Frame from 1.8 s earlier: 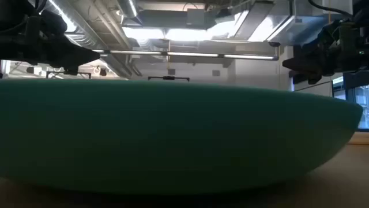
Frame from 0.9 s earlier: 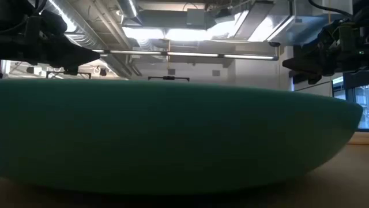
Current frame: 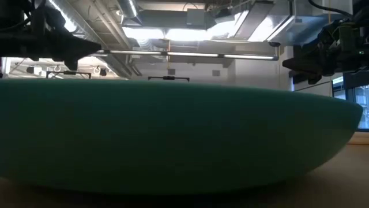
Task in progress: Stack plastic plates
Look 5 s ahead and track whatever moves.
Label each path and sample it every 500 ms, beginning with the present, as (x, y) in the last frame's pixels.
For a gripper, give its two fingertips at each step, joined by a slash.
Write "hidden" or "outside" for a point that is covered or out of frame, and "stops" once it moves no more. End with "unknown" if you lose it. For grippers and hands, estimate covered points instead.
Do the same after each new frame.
large teal plate: (173, 136) (173, 136) (173, 136) (173, 136) (173, 136) (173, 136) (173, 136) (173, 136) (173, 136) (173, 136) (133, 113)
robot's left gripper: (101, 46)/(101, 46) (100, 37)/(100, 37) (103, 29)/(103, 29) (119, 31)/(119, 31) (153, 19)/(153, 19) (176, 21)/(175, 19) (133, 74)/(133, 63) (119, 91)/(120, 81) (116, 125)/(119, 119) (118, 125)/(119, 120) (121, 122)/(121, 122)
robot's right gripper: (285, 64)/(285, 65) (285, 63)/(285, 63) (285, 50)/(285, 50) (288, 34)/(288, 34) (288, 34)/(288, 34) (290, 31)/(290, 31) (287, 47)/(287, 47) (287, 48)/(287, 48) (287, 50)/(287, 50) stops

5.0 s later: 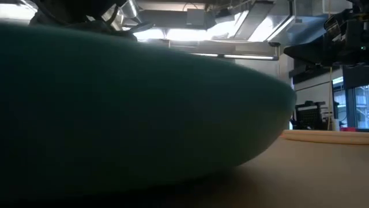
large teal plate: (133, 113) (181, 99) (216, 91) (198, 108) (191, 122) stops
robot's left gripper: (121, 122)/(121, 122) (130, 113)/(130, 113) (179, 68)/(180, 68) (170, 92)/(170, 92) (165, 113)/(166, 113) (176, 92)/(178, 92) (206, 53)/(206, 51) (197, 17)/(196, 12) (187, 35)/(188, 32) (187, 39)/(188, 36) (187, 39)/(188, 36)
robot's right gripper: (286, 51)/(286, 51) (286, 51)/(286, 52) (286, 53)/(286, 54) (285, 55)/(285, 55) (285, 55)/(285, 56) (286, 49)/(286, 49) (287, 48)/(284, 51) (288, 42)/(280, 50) (310, 42)/(298, 50) outside/(348, 108) outside/(363, 146)

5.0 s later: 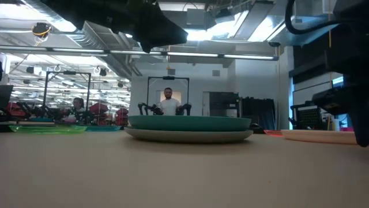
dark blue plate: hidden (364, 136) (343, 123) (279, 89) (235, 87) (199, 94) (193, 107) (197, 115) hidden hidden hidden
robot's left gripper: (187, 39)/(188, 36) (187, 39)/(188, 36) (187, 39)/(188, 35) (187, 39)/(188, 35) (190, 28)/(191, 23) (190, 26)/(191, 21) (190, 26)/(191, 22) (186, 39)/(187, 36) (162, 83)/(165, 82) (156, 91)/(158, 92) (145, 114)/(143, 117)
robot's right gripper: outside/(363, 146) outside (314, 117)/(314, 117) (249, 73)/(249, 73) (226, 64)/(226, 64) (213, 85)/(213, 85) (210, 91)/(211, 91) (209, 85)/(211, 87) (215, 68)/(216, 71) (219, 75)/(220, 76) (220, 80)/(221, 81)

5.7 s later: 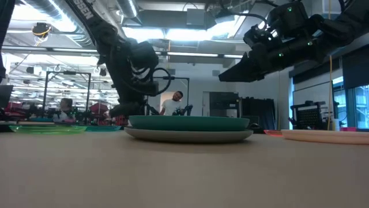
magenta plate: hidden hidden hidden (171, 101) (188, 92) (193, 98) (192, 109) (191, 114) stops
peach plate: (329, 137) (329, 137) (329, 137) (329, 137) (329, 137) (329, 137) (329, 137) (329, 137) (326, 137) (313, 136) (291, 127)
robot's left gripper: (145, 125)/(144, 128) (148, 132)/(147, 134) (148, 126)/(148, 127) (163, 102)/(163, 102) (179, 86)/(178, 87) (178, 94)/(178, 95) (177, 95)/(175, 97) (174, 67)/(172, 65) (176, 64)/(175, 61) stops
robot's right gripper: (219, 77)/(220, 78) (219, 76)/(220, 78) (219, 75)/(220, 77) (217, 54)/(216, 58) (236, 14)/(232, 21) (251, 37)/(245, 44) (269, 85)/(264, 89) (301, 112)/(298, 115) (315, 135)/(314, 135) (314, 143)/(314, 143) (296, 129)/(296, 128)

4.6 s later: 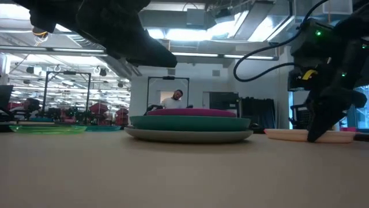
peach plate: (311, 136) (287, 125) (249, 96) (224, 96) (199, 95) hidden hidden hidden hidden hidden hidden
translucent green plate: (48, 129) (48, 129) (48, 129) (48, 129) (48, 129) (48, 129) (48, 129) (50, 128) (52, 128) (54, 127) (93, 105)
robot's left gripper: (176, 64)/(175, 61) (176, 64)/(175, 61) (176, 64)/(175, 61) (176, 64)/(175, 61) (179, 64)/(178, 61) (141, 71)/(137, 68) (75, 106)/(73, 109) (63, 120)/(64, 126) (55, 128)/(56, 133) (55, 127)/(55, 127) (90, 100)/(90, 101)
robot's right gripper: (311, 141)/(311, 141) (290, 122)/(290, 122) (253, 86)/(253, 86) (216, 73)/(216, 73) (206, 85)/(205, 86) (224, 89)/(219, 93) (233, 85)/(227, 86) (234, 88)/(228, 89) (235, 89)/(228, 90) (236, 88)/(231, 89) (244, 77)/(238, 79)

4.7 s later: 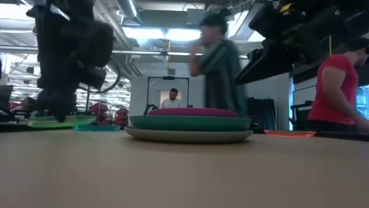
translucent green plate: (61, 121) (115, 94) (184, 86) (191, 103) hidden hidden hidden hidden hidden hidden hidden
translucent blue plate: (96, 128) (96, 128) (96, 128) (96, 128) (96, 128) (96, 128) (96, 128) (96, 128) (99, 127) (115, 119) (169, 90)
robot's left gripper: (61, 119)/(61, 120) (112, 84)/(112, 84) (167, 78)/(167, 78) (177, 92)/(176, 94) (161, 96)/(156, 97) (152, 77)/(151, 79) (110, 112)/(111, 115) (100, 126)/(101, 129) (99, 131)/(99, 131) (117, 115)/(117, 115) (163, 78)/(163, 78)
robot's right gripper: (240, 81)/(234, 82) (245, 79)/(239, 80) (248, 83)/(242, 84) (247, 84)/(241, 85) (246, 82)/(240, 83) (247, 84)/(242, 85) (244, 83)/(240, 83) (244, 84)/(239, 83) (244, 85)/(240, 84) (245, 84)/(240, 83) (262, 86)/(256, 86)

